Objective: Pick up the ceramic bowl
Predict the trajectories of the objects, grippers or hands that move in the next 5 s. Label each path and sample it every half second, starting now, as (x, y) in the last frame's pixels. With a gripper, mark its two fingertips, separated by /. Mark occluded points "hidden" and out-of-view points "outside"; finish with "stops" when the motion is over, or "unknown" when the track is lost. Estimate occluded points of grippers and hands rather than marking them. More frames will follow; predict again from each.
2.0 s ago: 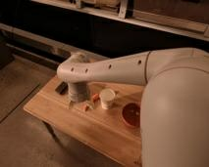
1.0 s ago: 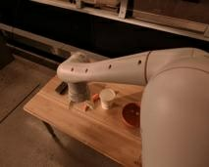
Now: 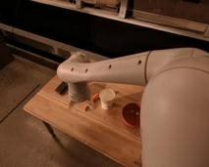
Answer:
robot's right gripper: (72, 110)/(92, 108) (72, 106)/(92, 104) (75, 92)/(95, 95) (87, 85)/(105, 90) (99, 86)/(118, 86) (111, 89)/(130, 89) (119, 92)/(139, 95) (119, 101)/(140, 103) (114, 111)/(134, 113) (112, 110)/(131, 113) (112, 104)/(130, 107)

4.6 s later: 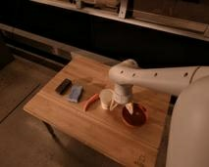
red ceramic bowl: (135, 115) (135, 115) (135, 115) (136, 115) (138, 115) (139, 112) (138, 107) (134, 99) (131, 91) (130, 87) (126, 87)
robot's right gripper: (112, 108)/(131, 110) (113, 105)/(131, 108) (118, 108)/(136, 111) (120, 110)/(132, 112) (125, 111)/(126, 112) (126, 109)/(127, 109) (124, 102)/(126, 102) (119, 95)/(120, 95) (116, 88)/(117, 88) (115, 85)/(116, 85) (108, 86)/(110, 86)

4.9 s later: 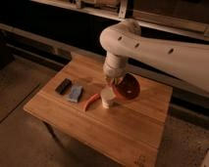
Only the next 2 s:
red ceramic bowl: (126, 87) (124, 85) (123, 84) (123, 83) (130, 84)
robot's right gripper: (111, 85)/(112, 86) (101, 87)/(102, 87) (103, 83)/(104, 83) (110, 81)/(112, 81) (117, 82)/(118, 82)

